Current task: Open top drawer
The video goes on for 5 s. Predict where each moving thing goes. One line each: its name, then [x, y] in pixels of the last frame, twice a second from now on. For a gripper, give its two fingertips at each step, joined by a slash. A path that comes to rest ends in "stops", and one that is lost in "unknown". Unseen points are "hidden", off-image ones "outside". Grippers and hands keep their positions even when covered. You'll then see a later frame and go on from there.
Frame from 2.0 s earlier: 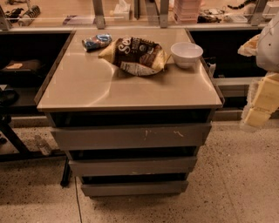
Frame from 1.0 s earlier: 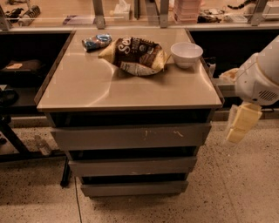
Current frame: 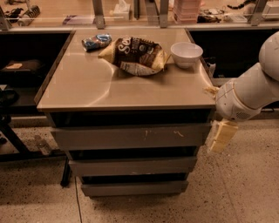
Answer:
grey top drawer: [132, 132] [132, 132] [132, 132] [132, 132] [132, 132] [132, 132] [132, 132] [131, 133] [131, 136] [130, 139] [130, 139]
robot gripper: [204, 90]/[211, 152] [196, 104]/[204, 166] [187, 119]/[197, 181] [179, 122]/[186, 179] [179, 119]/[185, 175] [181, 113]/[184, 163] [183, 111]/[183, 159] [180, 115]/[179, 153] [179, 122]/[179, 152] [179, 128]/[178, 151] [181, 131]/[180, 150]

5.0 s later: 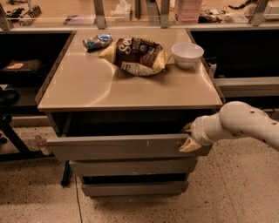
grey top drawer: [130, 139] [130, 139] [130, 141] [130, 144] [130, 147] [129, 150] [129, 152] [129, 155] [129, 155] [128, 160] [128, 167]
robot gripper: [181, 131]/[180, 150] [181, 131]/[180, 150] [182, 134]/[182, 156] [183, 139]/[186, 165] [184, 143]/[191, 174] [187, 149]/[192, 174] [191, 155]/[193, 175] [192, 159]/[195, 179] [191, 159]/[194, 179] [192, 169]/[198, 193] [194, 182]/[199, 202]

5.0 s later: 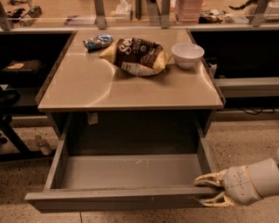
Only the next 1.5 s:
robot gripper: [194, 182]/[199, 202] [194, 181]/[199, 201] [194, 181]/[199, 200] [193, 181]/[205, 210]

